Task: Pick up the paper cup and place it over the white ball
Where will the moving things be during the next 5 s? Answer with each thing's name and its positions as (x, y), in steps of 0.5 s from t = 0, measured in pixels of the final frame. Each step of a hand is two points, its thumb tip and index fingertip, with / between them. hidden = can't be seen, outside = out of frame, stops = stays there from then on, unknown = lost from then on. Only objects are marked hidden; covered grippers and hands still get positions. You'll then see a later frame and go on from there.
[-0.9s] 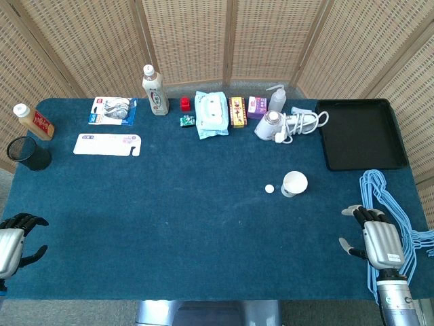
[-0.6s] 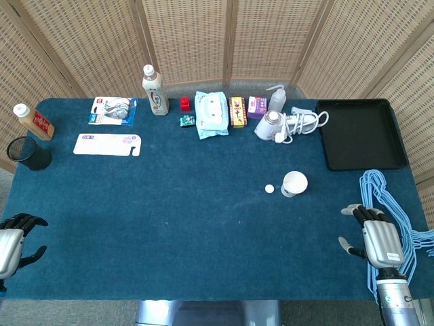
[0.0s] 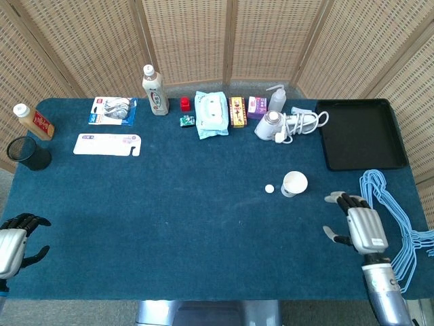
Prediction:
white paper cup: (294, 184) (294, 184) (294, 184) (294, 184) (294, 184) (292, 185) (286, 187) (267, 200) (258, 207) (264, 207) (265, 206)
right robot hand: (324, 228)/(325, 199) (295, 209)/(292, 177) (285, 198)/(281, 165) (285, 196)/(280, 167) (288, 195)/(283, 169) (288, 194)/(286, 173) (280, 194)/(282, 177) (267, 203)/(269, 187) (262, 211)/(259, 190) (270, 209)/(266, 180) (268, 217)/(260, 192)

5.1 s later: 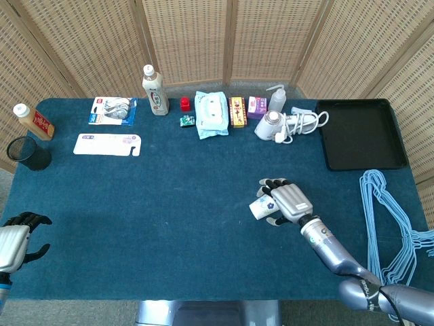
white paper cup: (265, 206) (265, 206) (265, 206) (265, 206) (259, 203) (254, 194) (255, 184) (261, 182) (266, 185) (271, 191) (271, 190)
right robot hand: (267, 219)/(258, 195) (259, 219)/(248, 198) (261, 219)/(250, 199) (260, 218)/(250, 199) (254, 213)/(247, 194) (250, 201)/(246, 181) (251, 189)/(250, 170) (257, 187)/(256, 168) (262, 188)/(261, 168) (266, 187)/(267, 163) (269, 186)/(270, 165)

